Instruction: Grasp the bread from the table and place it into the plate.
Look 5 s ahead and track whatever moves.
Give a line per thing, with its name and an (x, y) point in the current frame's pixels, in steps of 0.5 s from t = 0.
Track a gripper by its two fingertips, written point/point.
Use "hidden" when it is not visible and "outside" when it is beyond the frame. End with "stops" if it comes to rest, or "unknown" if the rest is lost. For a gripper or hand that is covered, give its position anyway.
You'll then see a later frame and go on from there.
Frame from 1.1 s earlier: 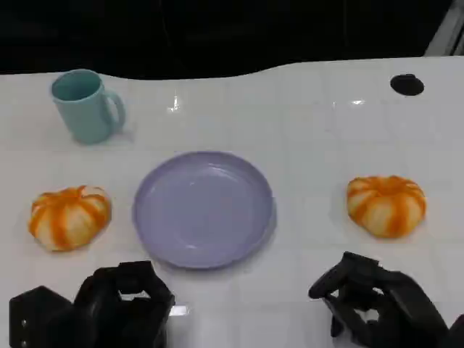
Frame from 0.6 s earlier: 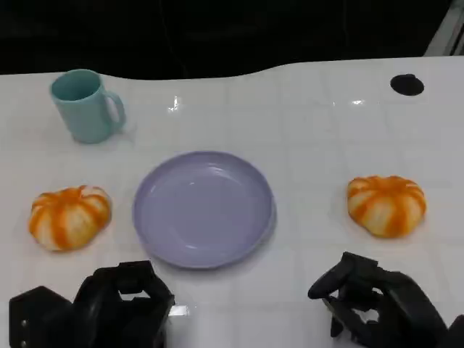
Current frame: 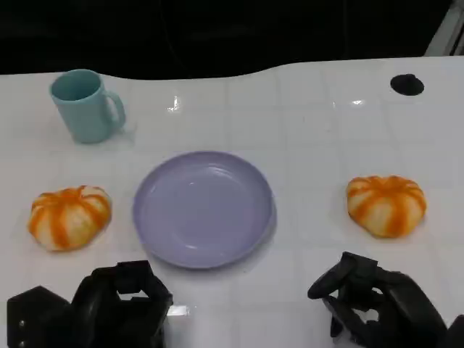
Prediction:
orange striped bread roll: (386, 206) (386, 206) (386, 206) (386, 206) (386, 206) (386, 206) (387, 206) (387, 204) (389, 207) (380, 204) (325, 193)
right gripper: (323, 297)/(308, 294) (324, 285)/(306, 267) (338, 272)/(320, 234) (352, 259)/(335, 201) (364, 247)/(348, 175) (367, 244)/(352, 175) (367, 240)/(354, 175) (365, 233)/(355, 183) (363, 235)/(355, 202) (357, 231)/(349, 203) (305, 219)/(297, 191)

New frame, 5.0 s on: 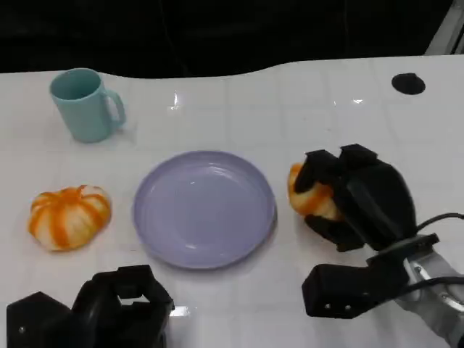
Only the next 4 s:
orange striped bread roll: (325, 193) (264, 199) (228, 194) (218, 196) (212, 205) stops
left gripper: (162, 338)/(172, 304) (163, 338)/(173, 304) (165, 339)/(175, 306) (166, 339)/(176, 307) (167, 339)/(177, 307) (168, 339)/(178, 306) (170, 339)/(180, 306) (170, 340)/(181, 308) (171, 341)/(182, 309)
right gripper: (305, 219)/(297, 191) (250, 229)/(238, 202) (215, 223)/(201, 196) (205, 223)/(184, 180) (201, 221)/(177, 159) (226, 227)/(203, 177) (271, 244)/(249, 232) (301, 272)/(281, 265) (331, 299)/(313, 297)

